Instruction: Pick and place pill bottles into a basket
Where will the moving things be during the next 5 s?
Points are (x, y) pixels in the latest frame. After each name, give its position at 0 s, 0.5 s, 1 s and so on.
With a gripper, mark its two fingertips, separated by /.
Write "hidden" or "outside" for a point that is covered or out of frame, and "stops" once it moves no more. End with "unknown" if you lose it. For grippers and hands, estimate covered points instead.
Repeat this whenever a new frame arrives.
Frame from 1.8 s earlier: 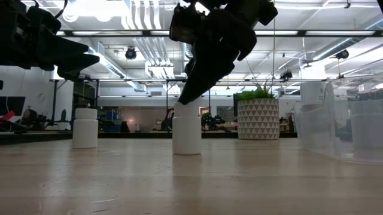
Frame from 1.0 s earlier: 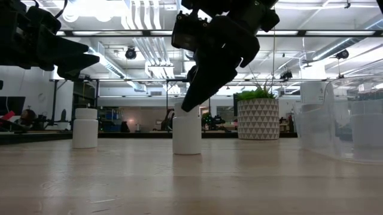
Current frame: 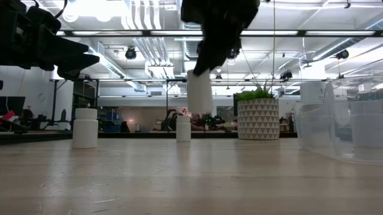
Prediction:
white pill bottle: (199, 92) (247, 45) (320, 50) (366, 71) (375, 98) (379, 117) (380, 121) stops
right gripper: (196, 75)/(200, 78) (245, 30)/(251, 33) (316, 31)/(317, 36) (361, 46)/(358, 51) (367, 71)/(366, 76) (370, 90)/(368, 93) (373, 95)/(368, 99) (373, 93)/(367, 98) (370, 80)/(364, 88) (319, 50)/(318, 49) (275, 59)/(278, 59)

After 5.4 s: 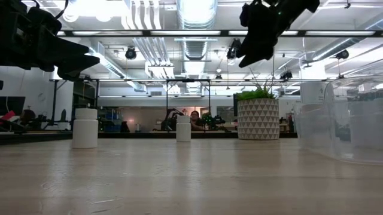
white pill bottle: (184, 128) (184, 128) (184, 128) (184, 128) (184, 128) (184, 128) (184, 128) (184, 128) (184, 122) (186, 89) (202, 64)
right gripper: (241, 67)/(247, 66) (209, 84)/(213, 83) (184, 99)/(186, 98) (184, 107)/(186, 106) (181, 115)/(186, 115) (181, 115)/(186, 115) (181, 116)/(186, 116) (180, 121)/(187, 121) (180, 114)/(187, 114) (182, 80)/(189, 81) (199, 53)/(207, 56)

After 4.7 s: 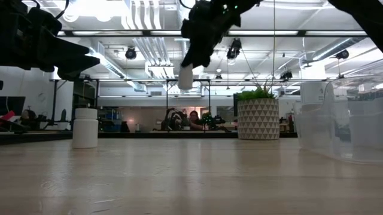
white pill bottle: (186, 76) (217, 58) (272, 49) (308, 46) (323, 67) (327, 90) (327, 106) (328, 122) (328, 125) stops
right gripper: (183, 67)/(190, 68) (214, 46)/(221, 49) (267, 34)/(274, 38) (305, 28)/(307, 32) (319, 49)/(319, 52) (322, 71)/(320, 73) (323, 89)/(318, 89) (324, 106)/(316, 104) (317, 89)/(312, 87) (313, 62)/(310, 61) (326, 31)/(314, 30)

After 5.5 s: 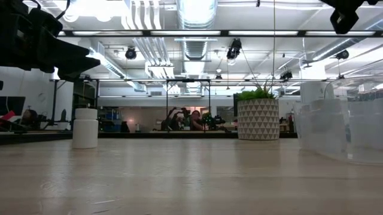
left gripper: (90, 51)/(101, 62) (90, 51)/(101, 62) (90, 53)/(101, 63) (88, 41)/(100, 53) (82, 12)/(98, 28) (68, 0)/(89, 7) (59, 0)/(83, 3) (61, 15)/(84, 16) (70, 53)/(89, 55) (83, 84)/(99, 87) (86, 85)/(101, 89)
right gripper: (338, 0)/(317, 0) (329, 1)/(318, 10) (322, 7)/(311, 28) (319, 13)/(309, 32) stops

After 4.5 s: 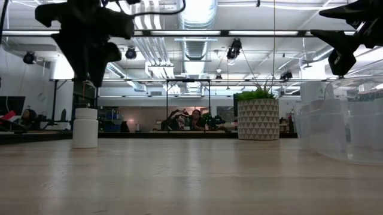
white pill bottle: (86, 128) (86, 128) (86, 128) (86, 128) (86, 128) (86, 128) (86, 128) (118, 112) (159, 92) (200, 72) (219, 63)
left gripper: (83, 84)/(99, 87) (86, 85)/(101, 89) (90, 87)/(102, 90) (77, 106)/(94, 107) (83, 108)/(101, 110) (76, 120)/(95, 120) (77, 122)/(94, 122) (112, 105)/(125, 105) (155, 83)/(163, 84) (198, 61)/(201, 63) (218, 51)/(218, 53)

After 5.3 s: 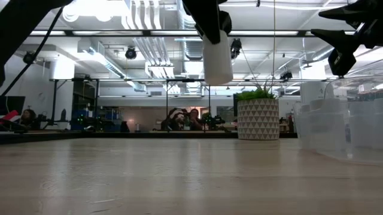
white pill bottle: (217, 57) (218, 56) (223, 55) (229, 51) (245, 27) (252, 17) (254, 14) (260, 5) hidden hidden hidden
left gripper: (215, 44)/(216, 47) (218, 42)/(215, 46) (224, 40)/(218, 44) (229, 35)/(221, 40) (244, 12)/(235, 18) (251, 2)/(241, 9) (253, 0)/(242, 6) (257, 0)/(245, 2) outside outside outside
right gripper: (318, 14)/(311, 31) (318, 9)/(311, 28) (321, 7)/(313, 26) (309, 1)/(301, 18) (284, 0)/(276, 21) (262, 1)/(257, 35) (253, 10)/(250, 38) (254, 6)/(252, 24) outside outside outside

